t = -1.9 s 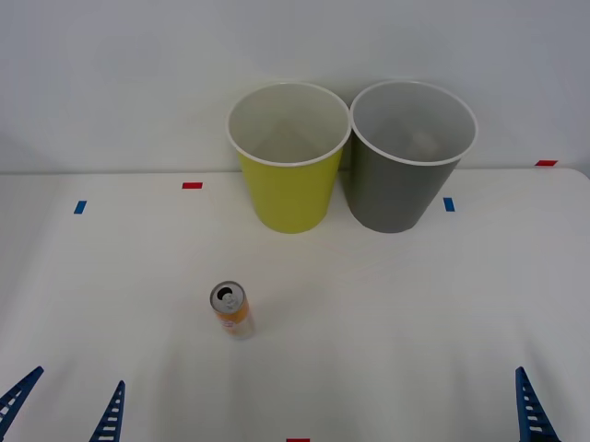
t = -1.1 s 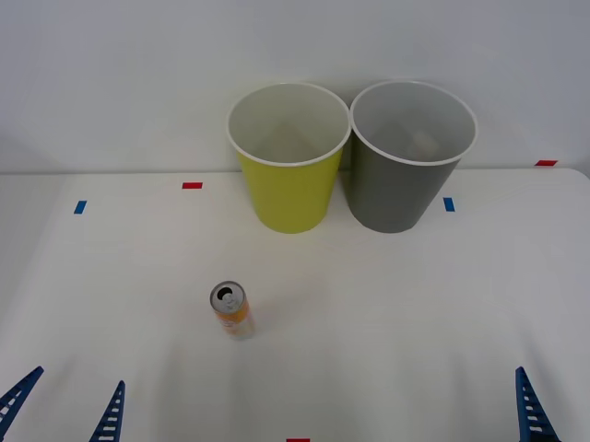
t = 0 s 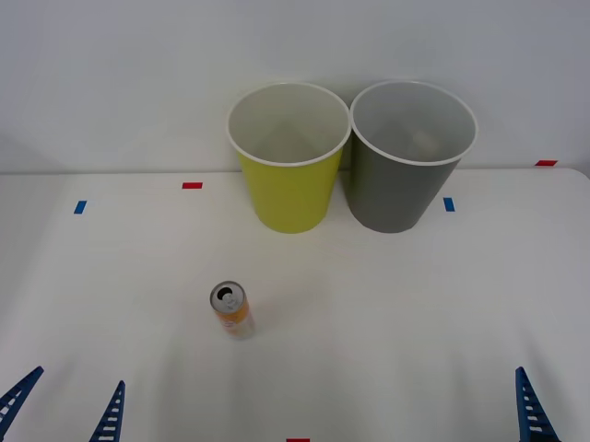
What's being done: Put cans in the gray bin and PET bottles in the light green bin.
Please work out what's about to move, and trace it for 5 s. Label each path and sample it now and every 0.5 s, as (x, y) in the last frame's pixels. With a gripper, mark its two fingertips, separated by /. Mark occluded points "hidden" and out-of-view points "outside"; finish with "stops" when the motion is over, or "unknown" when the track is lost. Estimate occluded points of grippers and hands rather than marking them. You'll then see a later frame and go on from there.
robot's left gripper: (118, 386)/(43, 372) (118, 386)/(43, 372) (124, 390)/(51, 376) (134, 384)/(67, 360) (156, 372)/(99, 339) (206, 354)/(159, 313) (234, 341)/(192, 298) (250, 326)/(208, 285) (263, 318)/(220, 279) (263, 311)/(231, 282) (250, 299)/(247, 297)

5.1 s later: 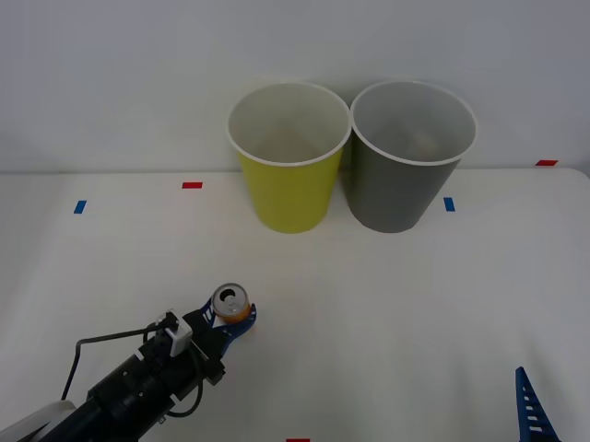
orange drink can: (234, 312) (237, 295) (229, 270) (195, 239) (161, 170) (182, 110) (250, 74) (318, 37) (380, 13) (409, 13) (424, 27)
robot's left gripper: (249, 299)/(247, 297) (254, 283)/(252, 281) (247, 257)/(244, 255) (217, 235)/(214, 232) (179, 157)/(176, 154) (197, 86)/(194, 84) (250, 6)/(246, 4) outside outside outside outside

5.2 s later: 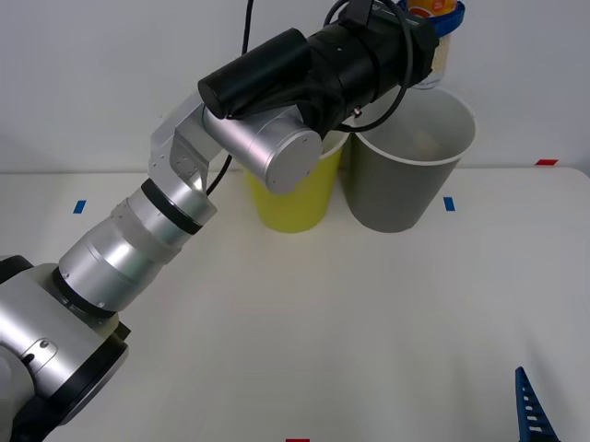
orange drink can: (430, 32) (449, 43) (443, 46) (436, 50) (426, 108) (407, 162) (395, 159) hidden hidden hidden hidden
robot's left gripper: (448, 2)/(445, 1) (471, 17)/(468, 16) (454, 24)/(451, 23) (457, 24)/(454, 23) (474, 9)/outside (429, 8)/outside (331, 43)/(267, 2) (238, 98)/(177, 63) (185, 178)/(121, 148) (164, 234)/(94, 202) (152, 302)/(82, 277)

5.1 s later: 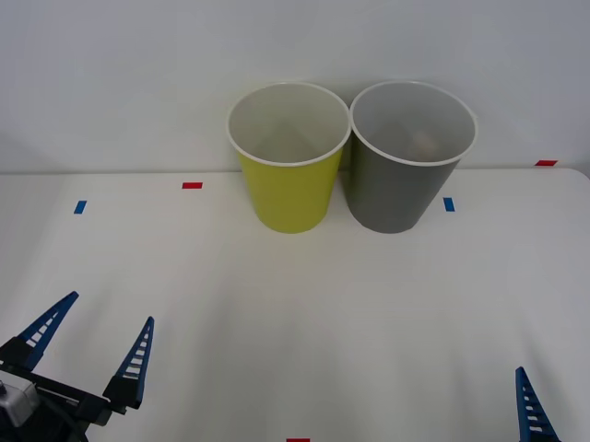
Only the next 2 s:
robot's left gripper: (147, 321)/(78, 298) (130, 376)/(53, 358) (119, 398)/(38, 382) stops

